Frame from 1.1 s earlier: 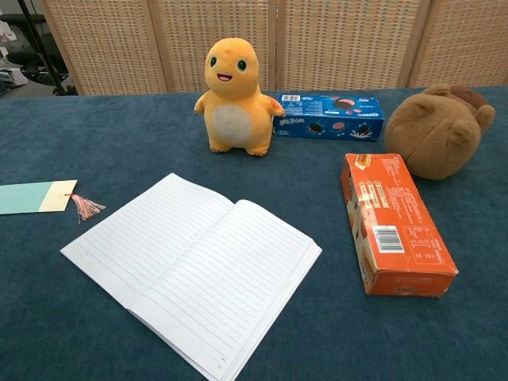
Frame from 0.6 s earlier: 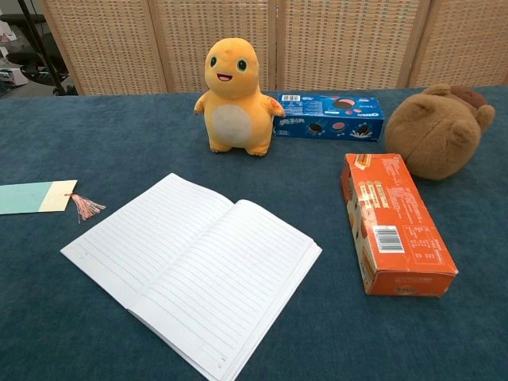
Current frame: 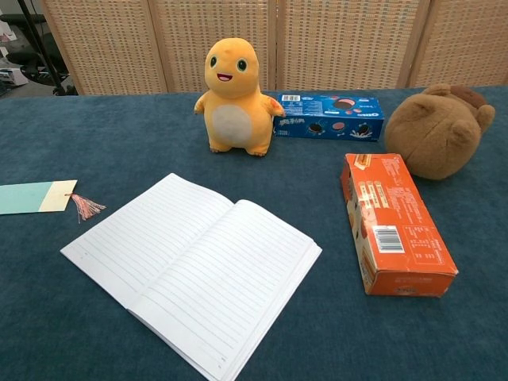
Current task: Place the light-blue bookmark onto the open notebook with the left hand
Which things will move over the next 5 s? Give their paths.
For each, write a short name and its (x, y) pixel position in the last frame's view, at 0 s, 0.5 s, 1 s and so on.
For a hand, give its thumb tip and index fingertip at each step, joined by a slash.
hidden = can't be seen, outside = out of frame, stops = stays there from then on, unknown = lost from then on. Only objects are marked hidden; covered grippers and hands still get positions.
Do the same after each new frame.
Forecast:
light-blue bookmark with pink tassel: (4, 198) (4, 198) (4, 198) (4, 200) (2, 190) (3, 161) (18, 101) (33, 102) (14, 178) (101, 203) (154, 222)
five-fingered robot hand: outside (0, 208)/(4, 160) (0, 214)/(12, 171) (0, 217)/(18, 184) (0, 206)/(16, 176) (0, 179)/(17, 144) (7, 127)/(40, 79) (22, 124)/(65, 76) (3, 173)/(59, 157) (84, 193)/(137, 190) (139, 205)/(187, 213)

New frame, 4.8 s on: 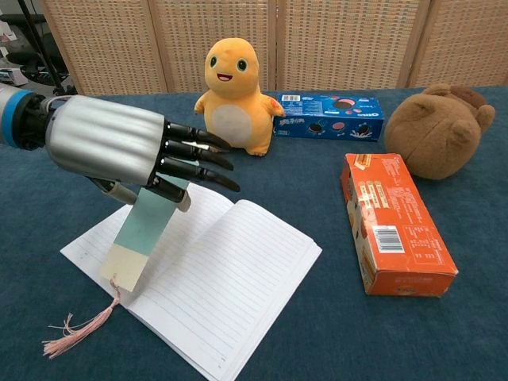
light-blue bookmark with pink tassel: (152, 219) (157, 225) (174, 235) (177, 237) (177, 237) (177, 237) (173, 238) (160, 239) (163, 241) (169, 242) (170, 241)
five-fingered robot hand: (137, 201)/(185, 209) (141, 212)/(189, 220) (152, 201)/(230, 202) (128, 127)/(208, 130) (104, 173)/(177, 188) (108, 204)/(173, 226) (121, 224)/(181, 245) (107, 228)/(165, 249) (111, 234)/(168, 254) (119, 238)/(176, 256) (120, 233)/(179, 250)

